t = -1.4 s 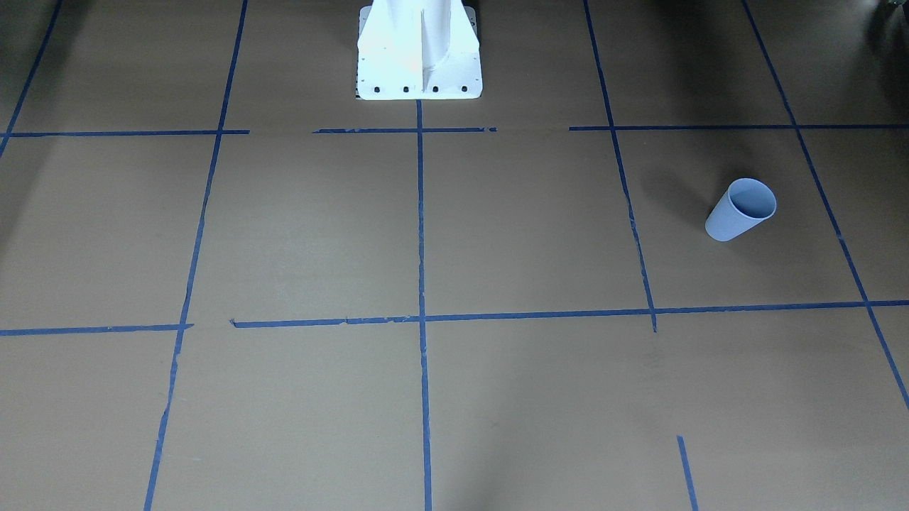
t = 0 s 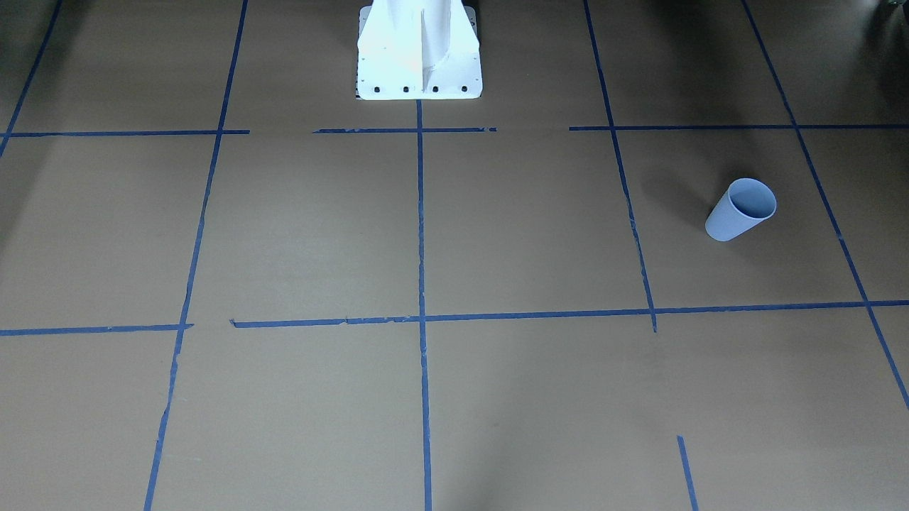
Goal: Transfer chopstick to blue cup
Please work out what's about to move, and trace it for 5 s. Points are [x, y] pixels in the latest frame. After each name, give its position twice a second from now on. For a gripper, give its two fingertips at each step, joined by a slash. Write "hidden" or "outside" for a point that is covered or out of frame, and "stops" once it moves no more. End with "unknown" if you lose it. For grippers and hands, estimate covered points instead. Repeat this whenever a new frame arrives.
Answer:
blue cup: [740, 210] [740, 210] [740, 210] [740, 210] [740, 210] [740, 210] [719, 194] [618, 205] [507, 221] [434, 230] [428, 227]
robot's left gripper: outside outside/[875, 189] [828, 202]/[783, 207] [799, 201]/[756, 205] [788, 201]/[748, 204] [764, 206]/[755, 206] [743, 191]/[741, 191] [646, 181]/[643, 181] [498, 211]/[495, 211] [449, 220]/[447, 220] [446, 217]/[441, 217]

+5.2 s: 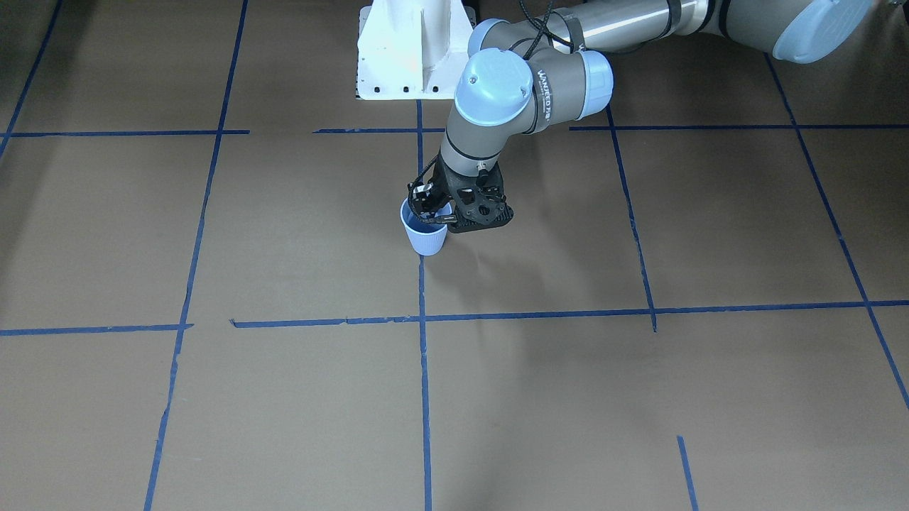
robot's left gripper: [453, 215]/[434, 218] [470, 204]/[420, 210] [532, 185]/[479, 190] [576, 180]/[523, 186] [584, 172]/[530, 177] [590, 166]/[536, 171] [590, 164]/[536, 168] [589, 161]/[534, 164] [588, 158]/[534, 160] stops

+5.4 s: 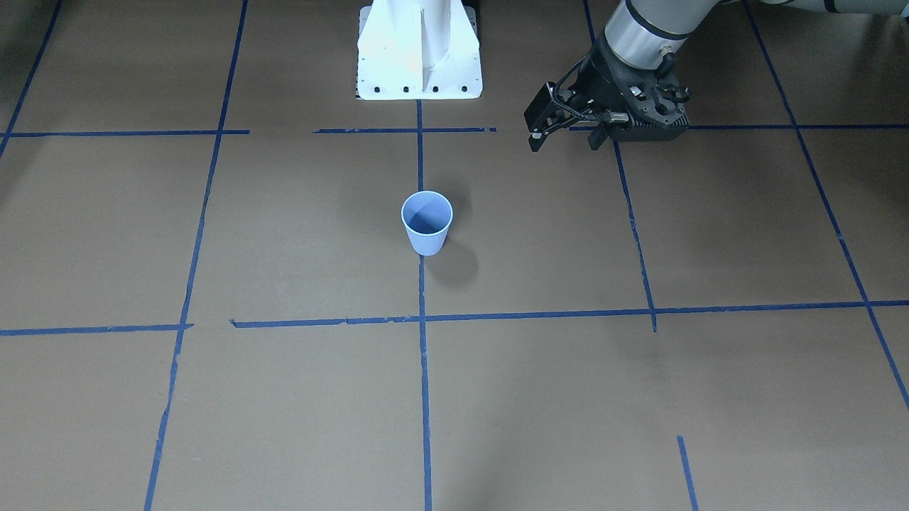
pink chopstick: hidden hidden hidden hidden hidden hidden [304, 153] [392, 165] [435, 175] [429, 181] [428, 183]
robot's left gripper: [586, 148]/[532, 150] [587, 147]/[533, 148] [591, 148]/[537, 149] [648, 158]/[594, 160] [785, 166]/[727, 163] [892, 164]/[831, 157] outside/[850, 161] stops
robot's right gripper: outside outside outside outside outside [150, 110]/[143, 110] [334, 101]/[328, 100] [430, 125]/[424, 123] [445, 135]/[439, 134] [438, 136]/[432, 135] [446, 130]/[405, 122]

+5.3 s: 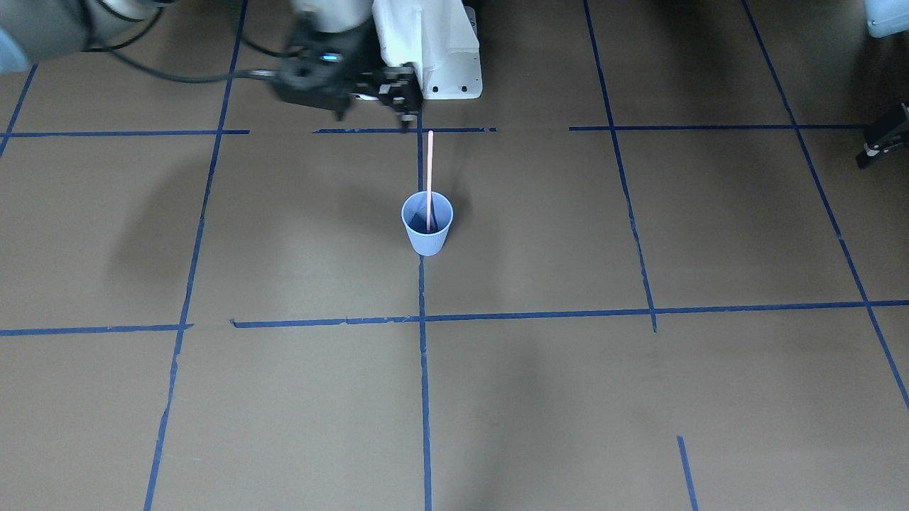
robot's left gripper: outside/[860, 166] outside outside outside outside stops
robot's right gripper: [405, 132]/[347, 121] [189, 158]/[122, 152] outside outside outside outside outside stops

